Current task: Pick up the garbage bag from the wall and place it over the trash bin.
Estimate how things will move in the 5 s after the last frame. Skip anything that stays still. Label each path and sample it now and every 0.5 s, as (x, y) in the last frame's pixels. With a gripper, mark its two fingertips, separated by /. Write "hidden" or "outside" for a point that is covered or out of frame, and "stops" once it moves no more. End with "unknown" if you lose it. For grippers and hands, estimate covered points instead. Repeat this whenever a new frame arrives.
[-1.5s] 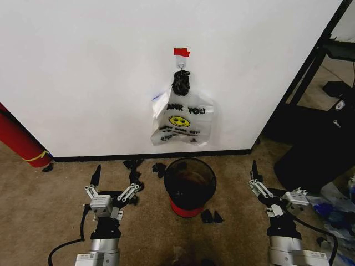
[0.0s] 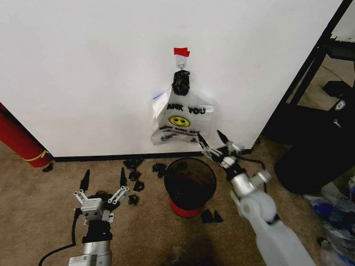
robot's left gripper: (89, 171)/(121, 168) (79, 170)/(111, 164) (75, 173)/(107, 166) (74, 173)/(106, 167) (76, 174)/(108, 168) (75, 175)/(108, 168) (79, 175)/(111, 169) stops
robot's right gripper: (216, 132)/(200, 135) (192, 110)/(178, 110) (189, 98)/(175, 98) (185, 94)/(172, 94) (183, 92)/(172, 92) (182, 96)/(179, 97) (185, 95)/(185, 95) (189, 94)/(181, 95) (187, 94)/(174, 95) (184, 92)/(179, 92) (183, 91)/(183, 91)

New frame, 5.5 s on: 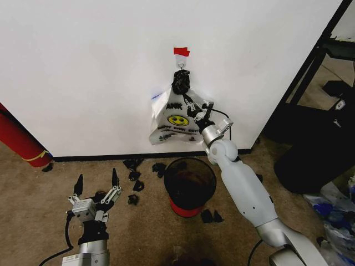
translucent smiley plastic bag with blue tape: (181, 115) (182, 115) (181, 115) (181, 115) (182, 114) (183, 114) (184, 115) (189, 122) (193, 127) (196, 133) (199, 134)
robot's left gripper: (82, 175)/(113, 169) (81, 176)/(112, 170) (81, 176)/(111, 169) (83, 176)/(113, 170) (85, 176)/(114, 170) (86, 174)/(115, 168) (93, 171)/(122, 167) (96, 170)/(124, 167) (97, 170)/(125, 166) (98, 169)/(126, 166) (102, 168)/(130, 166)
robot's right gripper: (184, 95)/(184, 95) (186, 95)/(180, 94) (180, 93)/(178, 92) (181, 93)/(181, 93) (183, 103)/(183, 103) (188, 119)/(188, 119) (196, 132)/(196, 132) (207, 152)/(207, 152) (220, 174)/(220, 174) (236, 192)/(236, 192) (237, 199)/(237, 199)

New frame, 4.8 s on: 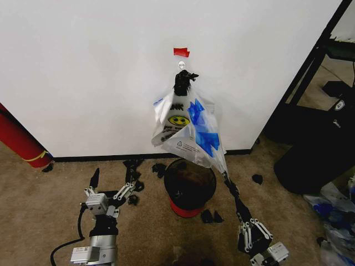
translucent smiley plastic bag with blue tape: (199, 136) (200, 131) (195, 131) (194, 132) (196, 131) (199, 130) (197, 130) (192, 130) (188, 129) (186, 129) (183, 129)
robot's left gripper: (99, 170)/(127, 166) (114, 160)/(141, 158) (153, 135)/(176, 138) (162, 126)/(185, 140) (182, 127)/(201, 136) (195, 121)/(212, 132) (194, 127)/(200, 131) (191, 126)/(191, 126) (191, 133)/(191, 133) (196, 133)/(196, 133) (187, 130)/(187, 130)
robot's right gripper: (237, 201)/(236, 201) (232, 179)/(232, 179) (224, 163)/(224, 163) (219, 165)/(219, 165) (226, 163)/(226, 163) (229, 163)/(229, 163) (233, 161)/(233, 161) (235, 161)/(235, 161) (248, 162)/(243, 165) (255, 131)/(237, 143) (230, 113)/(213, 134)

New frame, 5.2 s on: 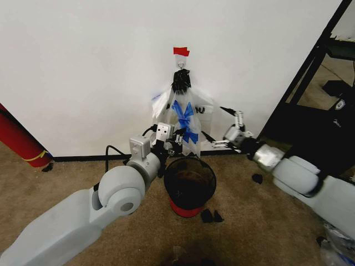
translucent smiley plastic bag with blue tape: (181, 128) (181, 128) (182, 129) (185, 128) (187, 128) (190, 128) (193, 130) (194, 144) (196, 158) (198, 159) (199, 160)
robot's left gripper: (184, 129)/(184, 129) (183, 130)/(183, 130) (185, 132)/(185, 132) (186, 132)/(186, 132) (182, 131)/(182, 131) (173, 131)/(173, 131) (168, 138)/(168, 138) (164, 159)/(164, 159) (159, 173)/(159, 173) (161, 163)/(161, 163) (167, 166)/(167, 166)
robot's right gripper: (218, 110)/(203, 132) (196, 114)/(186, 136) (189, 120)/(186, 134) (196, 129)/(195, 132) (204, 120)/(204, 120) (218, 123)/(218, 123) (224, 135)/(224, 135) (229, 147)/(229, 147) (233, 156)/(233, 156) (235, 151)/(235, 151) (232, 150)/(232, 150)

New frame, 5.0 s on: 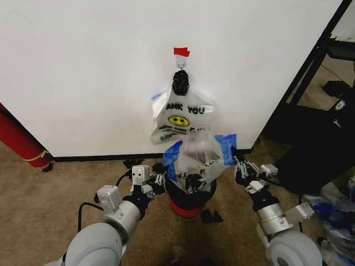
translucent smiley plastic bag with blue tape: (199, 160) (192, 165) (190, 172) (190, 177) (192, 178) (190, 180) (190, 183) (192, 186) (192, 188) (193, 190) (193, 191)
robot's left gripper: (167, 167)/(167, 167) (161, 170)/(161, 170) (159, 183)/(159, 183) (163, 183)/(163, 183) (169, 195)/(169, 195) (158, 187)/(158, 187) (159, 197)/(159, 197) (160, 208)/(160, 208) (158, 211)/(158, 211) (158, 215)/(158, 215) (157, 210)/(157, 210)
robot's right gripper: (233, 150)/(232, 150) (223, 156)/(223, 156) (218, 166)/(217, 166) (220, 161)/(220, 161) (222, 160)/(222, 160) (221, 170)/(221, 170) (225, 189)/(225, 189) (224, 194)/(224, 194) (225, 193)/(225, 193) (222, 190)/(222, 190) (223, 186)/(223, 186)

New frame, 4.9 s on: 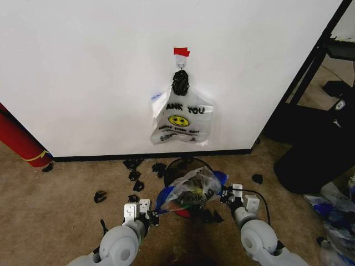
translucent smiley plastic bag with blue tape: (193, 192) (193, 190) (193, 188) (193, 188) (193, 188) (193, 188) (193, 188) (193, 188) (193, 188) (200, 189) (204, 181)
robot's left gripper: (156, 211)/(157, 211) (155, 210)/(162, 210) (146, 209)/(167, 211) (142, 199)/(166, 201) (140, 179)/(162, 181) (146, 158)/(164, 160) (160, 157)/(176, 160) (173, 154)/(186, 159) (180, 158)/(188, 161) (184, 162)/(185, 162) (181, 162)/(182, 162)
robot's right gripper: (222, 186)/(222, 186) (226, 188)/(224, 188) (233, 191)/(220, 190) (246, 186)/(224, 188) (269, 171)/(243, 174) (323, 190)/(289, 187) (334, 192)/(299, 189) (333, 191)/(299, 187) (334, 191)/(299, 187) (333, 192)/(298, 187) (328, 191)/(294, 186)

